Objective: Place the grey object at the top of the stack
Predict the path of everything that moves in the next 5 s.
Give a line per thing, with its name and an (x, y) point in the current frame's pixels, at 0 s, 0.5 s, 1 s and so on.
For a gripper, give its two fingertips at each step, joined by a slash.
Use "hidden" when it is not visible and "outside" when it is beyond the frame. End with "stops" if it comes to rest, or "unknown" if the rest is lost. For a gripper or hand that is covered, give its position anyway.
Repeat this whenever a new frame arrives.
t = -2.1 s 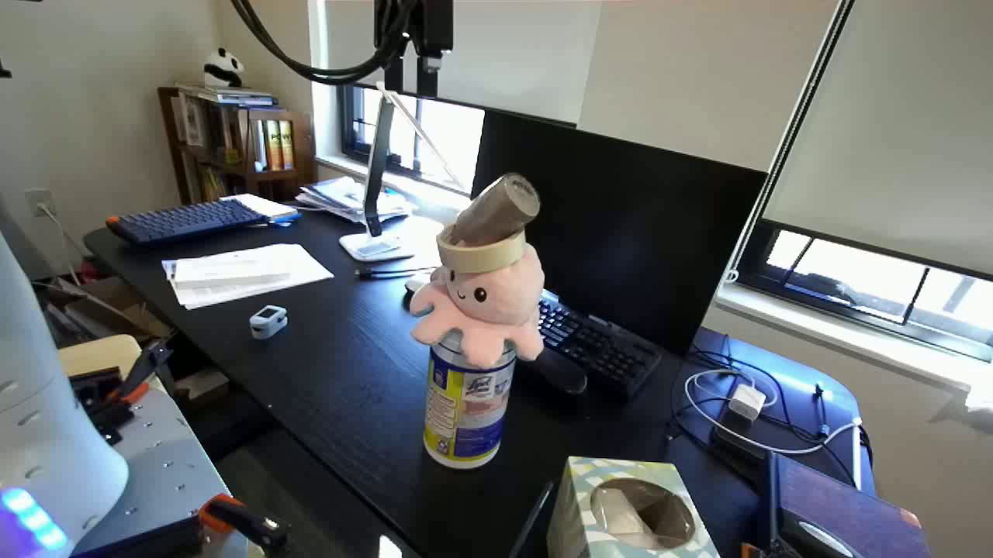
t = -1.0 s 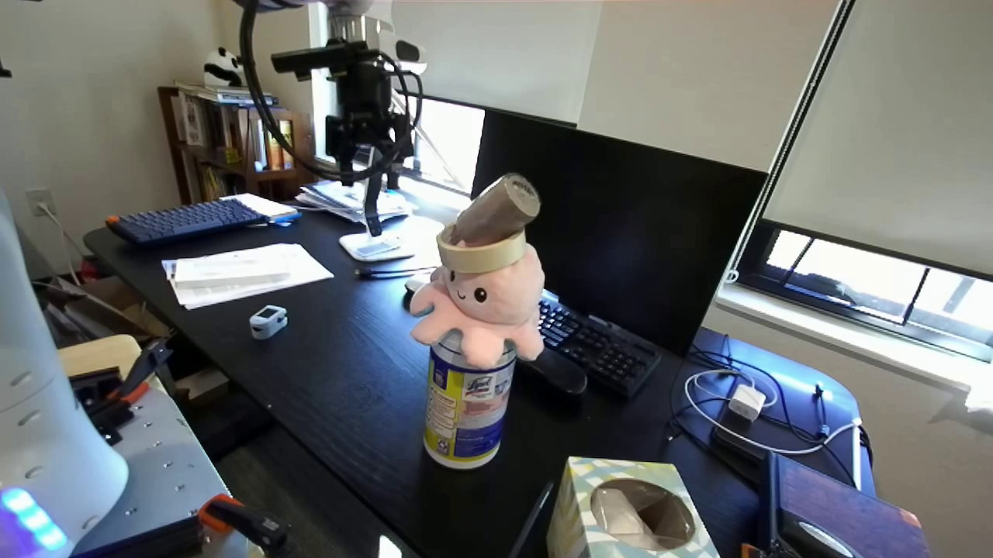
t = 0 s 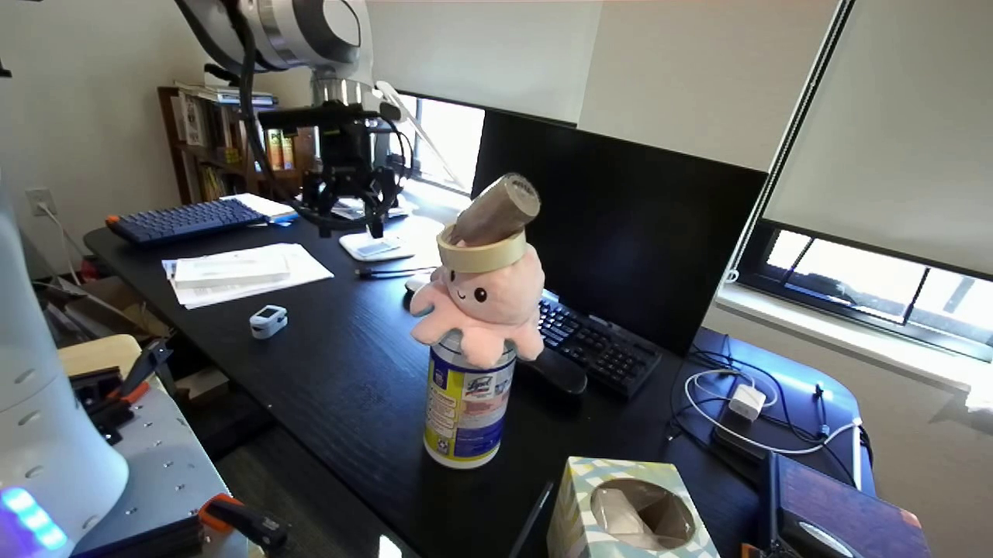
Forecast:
small grey pulse oximeter: (268, 322) (268, 322) (268, 322) (268, 322) (268, 322) (268, 322) (285, 311) (316, 292) (353, 239) (385, 172) (407, 150)
gripper: (377, 238)/(330, 238) (324, 286)/(277, 277) (287, 302)/(243, 288) (288, 313)/(245, 300) (282, 327)/(240, 312) (281, 330)/(250, 322) (284, 328)/(267, 324) (322, 309)/(308, 303) (360, 258)/(347, 253) (404, 168)/(389, 166) (413, 163)/(399, 161)

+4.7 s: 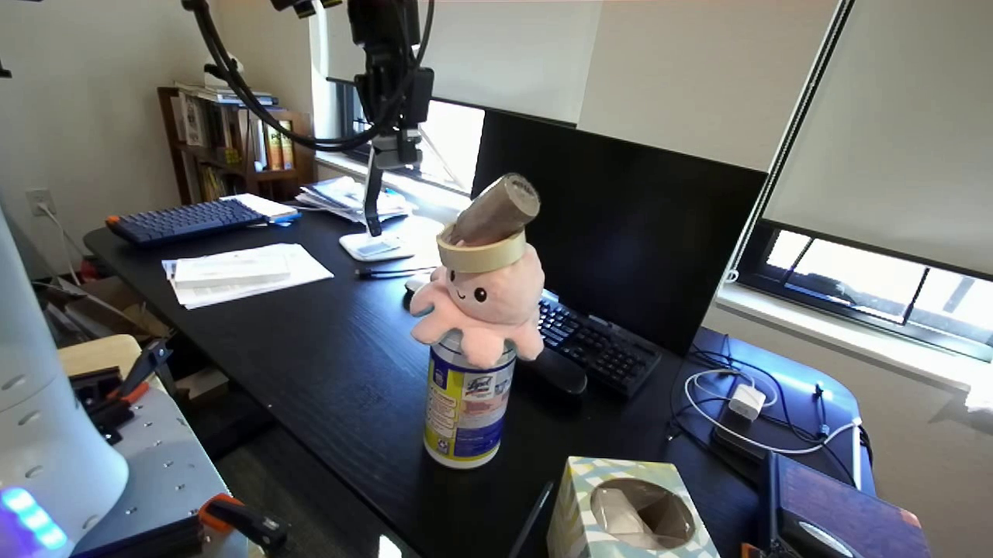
small grey pulse oximeter: (396, 150) (413, 150) (452, 170) (474, 182) (486, 189) (491, 198) (488, 204) (441, 248) (309, 320) (191, 360) hidden
metallic cylindrical shaker: (495, 214) (495, 214) (495, 214) (503, 220) (514, 229) (519, 238) (516, 240) (512, 235) (506, 232) (479, 245) (452, 262)
beige masking tape roll: (481, 246) (481, 246) (481, 246) (487, 246) (495, 251) (500, 257) (498, 259) (495, 257) (491, 256) (486, 254) (481, 253)
gripper: (409, 161)/(394, 160) (425, 163)/(412, 161) (463, 182)/(454, 177) (480, 200)/(475, 193) (489, 204)/(487, 196) (496, 214)/(496, 205) (492, 222)/(492, 214) (486, 218)/(485, 206) (484, 207)/(480, 191) (484, 184)/(476, 171) (437, 122)/(418, 121)

